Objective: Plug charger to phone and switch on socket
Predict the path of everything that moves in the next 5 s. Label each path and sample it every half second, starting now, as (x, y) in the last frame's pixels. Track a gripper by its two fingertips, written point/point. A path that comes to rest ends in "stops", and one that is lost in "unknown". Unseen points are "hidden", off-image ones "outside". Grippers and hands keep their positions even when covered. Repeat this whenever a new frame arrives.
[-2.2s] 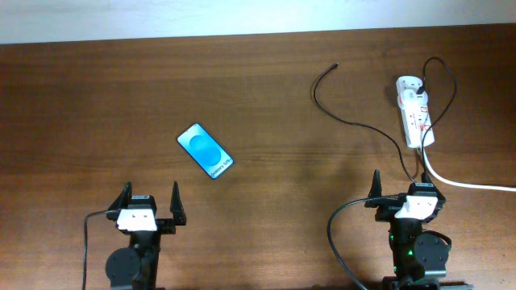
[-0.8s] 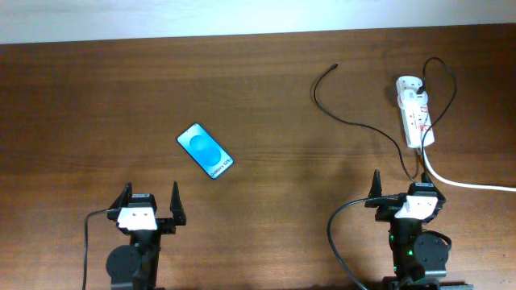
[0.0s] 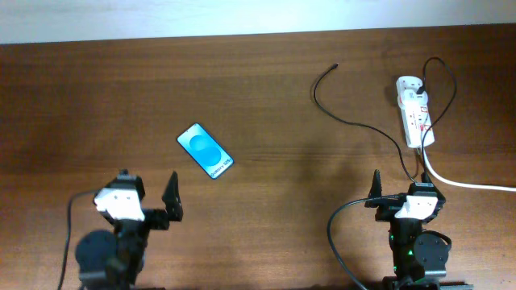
robot's left gripper: (125, 173)/(172, 173) (131, 94)/(177, 86) (160, 116)/(195, 92) (152, 163)/(186, 136) (180, 143)/(210, 120) (188, 158)/(217, 139) (195, 163)/(223, 144) (197, 161)/(220, 148) (190, 154)/(221, 140) (189, 155)/(219, 139) (191, 160)/(213, 145)

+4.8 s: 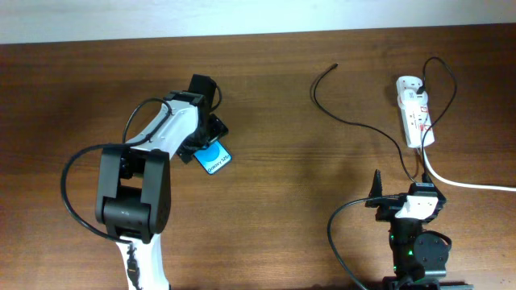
blue-screen smartphone: (202, 147) (201, 149) (201, 150) (206, 152) (210, 154) (216, 149) (221, 145) (220, 135) (233, 131) (247, 128) (251, 129)
robot's left gripper: (189, 161)/(215, 143) (191, 160)/(212, 145) (193, 158)/(214, 143) (197, 160)/(220, 146) (201, 160)/(225, 149) (208, 154)/(232, 143) (212, 154)/(237, 142) (206, 143)/(234, 132) (222, 131)/(247, 121) (239, 132)/(260, 119) (242, 134)/(263, 120)

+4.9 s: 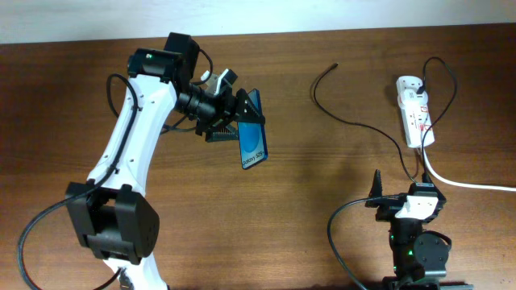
blue-screen smartphone: (251, 129) (254, 128) (255, 128) (256, 127) (258, 128) (261, 127) (262, 125) stops
robot's left gripper: (242, 134)/(262, 120) (244, 134)/(264, 118) (246, 134)/(265, 117) (247, 133)/(266, 115) (249, 136)/(267, 117) (256, 135)/(271, 114) (256, 133)/(271, 112) stops
robot's right gripper: (378, 172)/(422, 174) (378, 172)/(422, 174) (378, 172)/(422, 174) (378, 172)/(422, 174) (378, 172)/(422, 174) (358, 174)/(388, 174) (355, 179)/(380, 179) (349, 170)/(372, 169) (327, 160)/(351, 154) (258, 152)/(297, 146) (243, 142)/(268, 135)

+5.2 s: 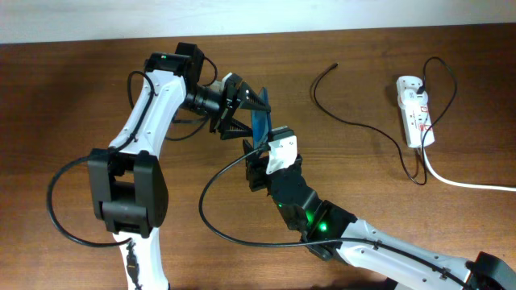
blue-screen smartphone: (261, 122) (262, 122) (260, 120) (261, 117) (273, 115) (275, 125) (263, 134) (257, 139) (264, 137) (262, 140) (255, 140)
robot's left gripper: (256, 131)/(270, 109) (256, 131)/(270, 109) (255, 129)/(269, 108) (256, 130)/(270, 106) (220, 115)/(234, 88) (67, 122)/(98, 105) (39, 249)/(118, 240) (58, 213)/(109, 188) (179, 170)/(201, 140) (240, 155)/(252, 125) (244, 142)/(247, 128)
robot's right gripper: (245, 142)/(266, 135) (254, 132)/(270, 129) (260, 130)/(267, 128) (265, 130)/(265, 129) (279, 123)/(279, 123) (280, 132)/(281, 132) (264, 147)/(264, 147) (268, 143)/(268, 143) (268, 144)/(268, 144) (283, 139)/(283, 140) (266, 143)/(266, 143)

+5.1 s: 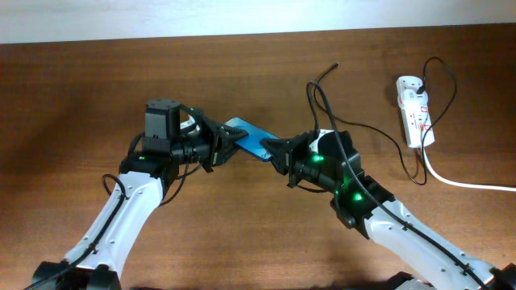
blue-screen smartphone: (253, 139) (244, 143) (240, 142) (236, 140) (231, 139) (205, 152) stops
black charger cable: (392, 134) (392, 134) (392, 134) (392, 134) (392, 134) (392, 134) (392, 134) (392, 134) (392, 134) (389, 139) (387, 144)
robot's left gripper: (244, 139)/(245, 132) (241, 139)/(243, 129) (242, 136)/(243, 131) (242, 136)/(242, 132) (231, 133)/(232, 131) (201, 146)/(201, 145) stops
robot's right gripper: (262, 144)/(262, 145) (252, 148)/(252, 149) (252, 147)/(252, 148) (252, 146)/(252, 149) (243, 149)/(247, 169) (289, 175)/(298, 189) (301, 190)/(327, 214) (324, 121)/(354, 135) (317, 67)/(337, 78) (326, 80)/(330, 81) (292, 147)/(305, 146)

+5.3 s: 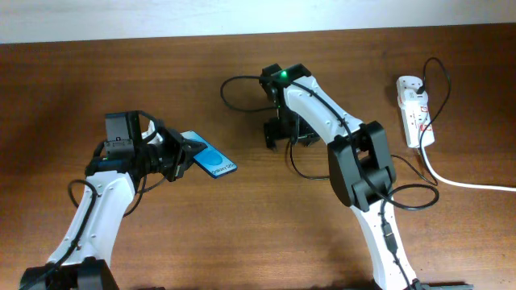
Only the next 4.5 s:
blue-screen smartphone: (207, 155) (207, 155) (207, 155) (190, 123) (177, 99) (181, 106) stops
black charger cable: (385, 147) (385, 146) (384, 145) (362, 142) (343, 140) (335, 139) (331, 139) stops
robot's left gripper: (203, 148)/(203, 147) (203, 148)/(203, 147) (203, 148)/(203, 147) (185, 99)/(186, 98) (179, 86)/(179, 85) (183, 93)/(183, 93) stops
robot's right gripper: (277, 149)/(307, 144) (287, 143)/(300, 141) (296, 147)/(296, 147) (301, 130)/(301, 130) (240, 167)/(240, 167) (230, 163)/(230, 163) (225, 163)/(226, 163) stops

